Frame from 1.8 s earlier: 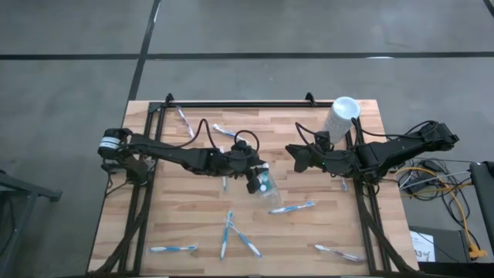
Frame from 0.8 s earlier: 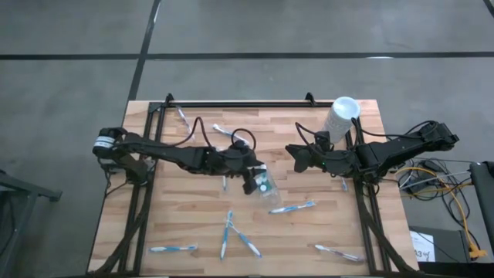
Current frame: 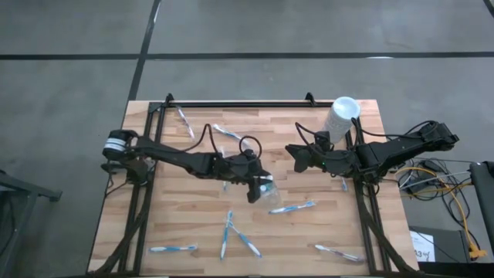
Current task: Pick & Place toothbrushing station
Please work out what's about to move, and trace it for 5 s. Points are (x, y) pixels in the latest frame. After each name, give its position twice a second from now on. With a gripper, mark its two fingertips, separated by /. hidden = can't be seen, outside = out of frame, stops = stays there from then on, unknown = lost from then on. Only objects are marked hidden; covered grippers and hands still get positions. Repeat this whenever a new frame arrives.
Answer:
robot's left gripper: (269, 174)/(270, 178) (272, 175)/(273, 180) (272, 172)/(273, 177) (272, 173)/(273, 178) (269, 176)/(270, 180) (269, 176)/(270, 180) (269, 175)/(271, 181) (269, 172)/(270, 178) (254, 161)/(255, 168) (234, 156)/(234, 164) (222, 149)/(223, 156)

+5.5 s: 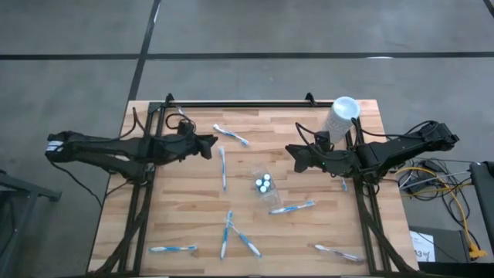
blue and white toothbrush: (224, 168) (224, 168) (224, 168) (224, 168) (224, 168) (225, 168) (227, 167) (230, 158) (240, 146) (252, 152) (260, 159)
robot's left gripper: (211, 134)/(216, 136) (219, 140)/(224, 140) (214, 150)/(223, 149) (216, 153)/(225, 153) (219, 152)/(227, 151) (222, 153)/(225, 153) (229, 151)/(230, 151) (233, 144)/(233, 144) (240, 132)/(240, 132) (249, 142)/(249, 142) (261, 150)/(261, 150)

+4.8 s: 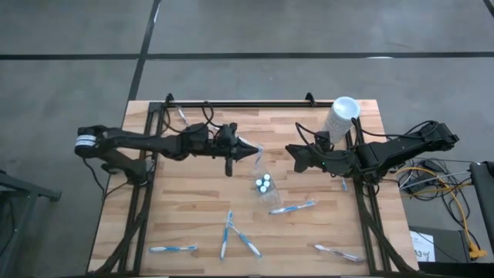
blue and white toothbrush: (259, 158) (262, 160) (264, 163) (264, 165) (266, 169) stops
robot's left gripper: (256, 148)/(256, 148) (263, 152)/(263, 153) (266, 154)/(266, 154) (266, 155)/(266, 156) (260, 144)/(261, 148) (239, 130)/(242, 135) (237, 133)/(240, 140) (230, 143)/(232, 152) (226, 139)/(229, 148) (239, 128)/(242, 137) (244, 129)/(246, 138)

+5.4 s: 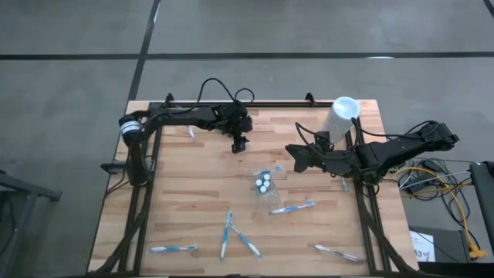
blue and white toothbrush: (231, 134) (231, 134) (231, 135) (230, 139) (231, 139) (236, 129) (242, 130) (245, 145) (241, 158) (254, 158) (261, 161)
robot's left gripper: (247, 131)/(248, 140) (246, 136)/(247, 145) (245, 138)/(246, 146) (246, 140)/(246, 143) (250, 137)/(250, 139) (252, 119)/(252, 122) (259, 116)/(259, 119) (257, 135)/(256, 138) (247, 150)/(246, 154) (260, 150)/(259, 154) (268, 153)/(267, 157)

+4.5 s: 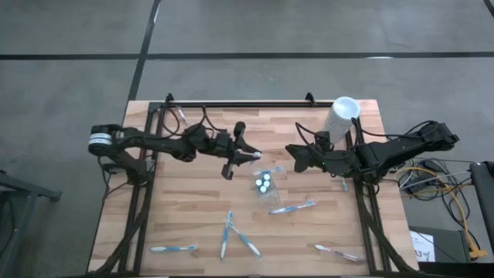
blue and white toothbrush: (254, 158) (261, 161) (263, 165) stops
robot's left gripper: (260, 150)/(259, 154) (268, 153)/(267, 157) (272, 157)/(271, 160) (272, 159)/(272, 162) (271, 158)/(271, 161) (271, 155)/(271, 163) (271, 154)/(272, 164) (267, 144)/(267, 154) (244, 141)/(245, 151) (226, 152)/(231, 158) (212, 174)/(219, 180)

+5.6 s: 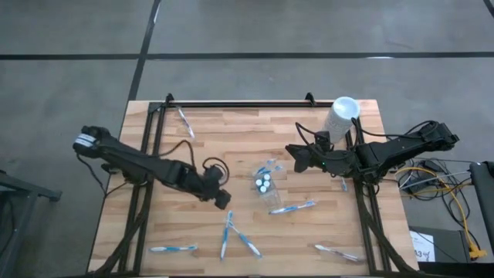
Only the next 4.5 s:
blue and white toothbrush: (225, 235) (225, 235) (226, 235) (226, 235) (224, 235) (225, 231) (226, 227) (227, 223) (223, 225) (219, 227)
robot's left gripper: (221, 193)/(229, 198) (229, 208)/(237, 214) (227, 212)/(237, 216) (228, 215)/(236, 218) (231, 216)/(233, 217) (232, 215)/(232, 215) (235, 209)/(235, 209) (235, 203)/(235, 203) (232, 210)/(233, 211) (224, 210)/(226, 211)

